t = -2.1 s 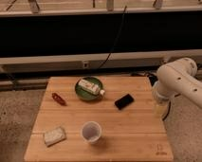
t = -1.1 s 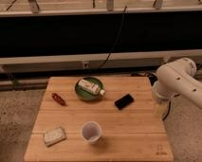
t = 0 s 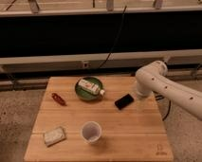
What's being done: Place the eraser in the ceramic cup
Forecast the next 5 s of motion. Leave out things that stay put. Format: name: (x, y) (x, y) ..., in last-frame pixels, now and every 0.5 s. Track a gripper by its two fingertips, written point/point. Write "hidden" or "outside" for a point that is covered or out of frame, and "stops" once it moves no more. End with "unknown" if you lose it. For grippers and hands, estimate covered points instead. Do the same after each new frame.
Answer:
robot's right gripper: (138, 111)/(132, 91) (135, 111)/(128, 92) (131, 111)/(124, 93) (130, 110)/(121, 93) (128, 110)/(118, 94) (126, 110)/(116, 94) (127, 110)/(116, 95) (126, 111)/(116, 96) (126, 111)/(116, 97) (126, 111)/(116, 97) (125, 110)/(116, 99)

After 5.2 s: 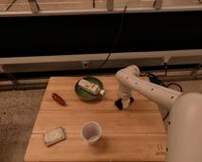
black eraser: (124, 102) (124, 102) (123, 101) (122, 101) (119, 102) (115, 105) (111, 108) (104, 113) (99, 118) (98, 120) (98, 121)
robot's right gripper: (124, 109)/(117, 100) (121, 105)/(120, 104) (120, 103)/(119, 102) (118, 104)/(117, 103) (114, 105)/(113, 104) (111, 107)/(110, 106) (108, 110)/(107, 109) (100, 117)/(99, 116) (97, 122)/(95, 121) (94, 126)/(92, 125) (98, 128)/(90, 122)

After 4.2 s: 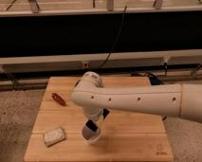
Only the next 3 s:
robot's right gripper: (95, 124)/(94, 123) (94, 125)/(93, 124) (98, 129)/(89, 122) (100, 129)/(89, 122) (102, 131)/(87, 121) (104, 132)/(86, 119) (102, 132)/(86, 122)

